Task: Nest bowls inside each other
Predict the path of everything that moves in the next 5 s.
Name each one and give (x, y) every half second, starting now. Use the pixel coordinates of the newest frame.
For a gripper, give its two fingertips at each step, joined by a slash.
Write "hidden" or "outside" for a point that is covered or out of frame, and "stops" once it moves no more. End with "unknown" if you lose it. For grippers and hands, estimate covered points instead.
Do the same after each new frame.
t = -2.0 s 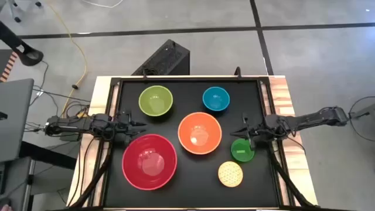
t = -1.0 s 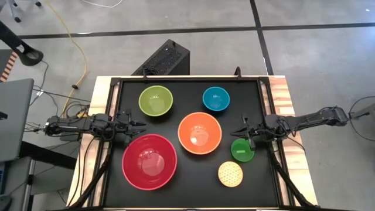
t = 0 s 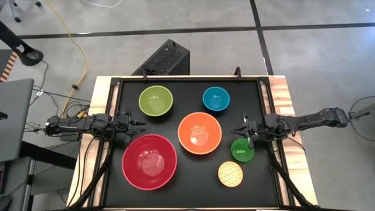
large red bowl: (149, 162) (149, 162) (149, 162) (149, 162) (149, 162) (149, 162) (149, 162) (149, 162) (149, 162) (149, 162) (141, 160)
orange bowl: (200, 133) (200, 133) (200, 133) (200, 133) (200, 133) (200, 133) (200, 133) (198, 130) (196, 126) (184, 138) (166, 153)
left gripper: (146, 123)/(146, 130) (146, 121)/(146, 124) (141, 110)/(141, 114) (140, 108)/(141, 113) (138, 106)/(140, 111) (137, 104)/(140, 110) (136, 104)/(140, 111) (136, 106)/(140, 113) (137, 109)/(140, 116) (138, 107)/(140, 116) (132, 95)/(134, 106)
right gripper: (230, 131)/(230, 132) (236, 122)/(234, 125) (224, 100)/(225, 103) (221, 106)/(220, 109) (218, 112)/(215, 115) (215, 118)/(210, 122) (217, 123)/(213, 126) (217, 121)/(213, 124) (216, 117)/(213, 119) (207, 132)/(204, 133) (189, 149)/(187, 150)

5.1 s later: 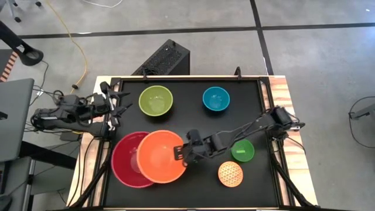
large red bowl: (138, 159) (128, 153) (127, 153) (127, 153) (129, 154) (138, 156) stops
orange bowl: (162, 156) (145, 155) (138, 147) (131, 145) (131, 152) (138, 155) (138, 153) (141, 155) stops
right gripper: (186, 152)/(183, 153) (169, 149)/(166, 150) (161, 138)/(158, 140) (153, 136)/(151, 138) (151, 141)/(148, 143) (156, 144)/(154, 146) (156, 142)/(154, 144) (157, 142)/(154, 146) (163, 127)/(157, 131) (170, 103)/(164, 107) (171, 99)/(166, 103)

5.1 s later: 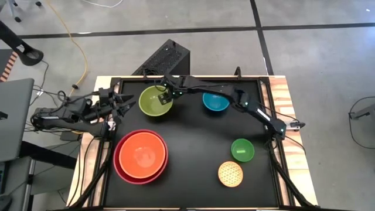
lime green bowl: (156, 101) (159, 98) (161, 109) (152, 137) (139, 152) (140, 154) stops
right gripper: (171, 99)/(166, 103) (172, 94)/(169, 96) (174, 102)/(172, 104) (168, 128)/(165, 130) (158, 141)/(155, 143) (161, 138)/(157, 141) (165, 135)/(160, 139) (185, 119)/(180, 123) (210, 102)/(204, 106) (227, 93)/(222, 96) (227, 95)/(224, 97)

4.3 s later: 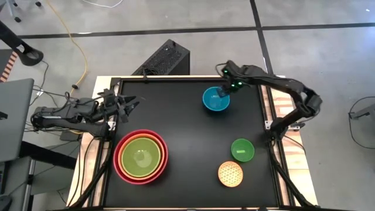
blue bowl: (216, 99) (216, 99) (217, 100) (197, 113) (172, 131) (147, 145) (139, 154) (142, 155) stops
left gripper: (137, 96)/(140, 102) (136, 95)/(139, 101) (135, 95)/(139, 99) (131, 93)/(135, 100) (127, 92)/(131, 100) (127, 94)/(131, 103) stops
right gripper: (227, 92)/(221, 96) (227, 94)/(223, 97) (227, 96)/(225, 98) (211, 110)/(208, 111) (190, 127)/(187, 128) (163, 141)/(161, 143) (154, 149)/(151, 150) (155, 150)/(153, 152) (156, 149)/(153, 151) (158, 148)/(154, 151) (160, 148)/(155, 151)

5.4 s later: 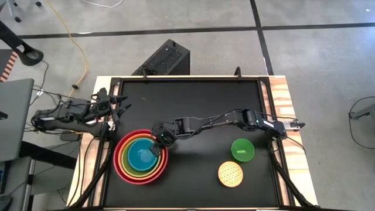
small patterned orange bowl: (230, 174) (230, 174) (230, 174) (230, 174) (230, 174) (231, 173) (225, 168) (162, 142) (140, 151) (144, 154) (144, 155)
left gripper: (128, 96)/(132, 104) (129, 98)/(133, 106) (130, 100)/(133, 108) (131, 101)/(133, 109) (131, 100)/(133, 108) (129, 98)/(132, 106) (129, 97)/(132, 105) (129, 99)/(132, 107) (131, 102)/(133, 110) stops
right gripper: (161, 148)/(156, 151) (186, 147)/(182, 150) (219, 164)/(215, 168) (233, 168)/(229, 172) (236, 165)/(231, 170) (236, 166)/(233, 168) (233, 162)/(231, 164) (175, 139)/(172, 141) (152, 147)/(150, 149) (155, 151)/(152, 153) (155, 151)/(152, 153)

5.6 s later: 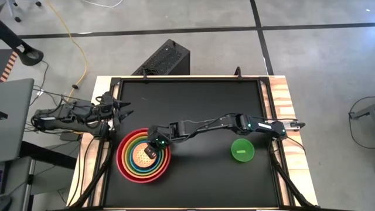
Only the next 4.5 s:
small green bowl: (243, 150) (243, 150) (243, 150) (243, 150) (243, 150) (239, 147) (229, 139) (206, 138) (163, 146) (145, 152)
right gripper: (156, 151)/(152, 154) (189, 146)/(185, 150) (222, 142)/(218, 145) (246, 139)/(241, 144) (247, 141)/(243, 145) (243, 139)/(240, 142) (236, 134)/(234, 136) (216, 134)/(213, 136) (174, 142)/(172, 144) (157, 148)/(155, 150)

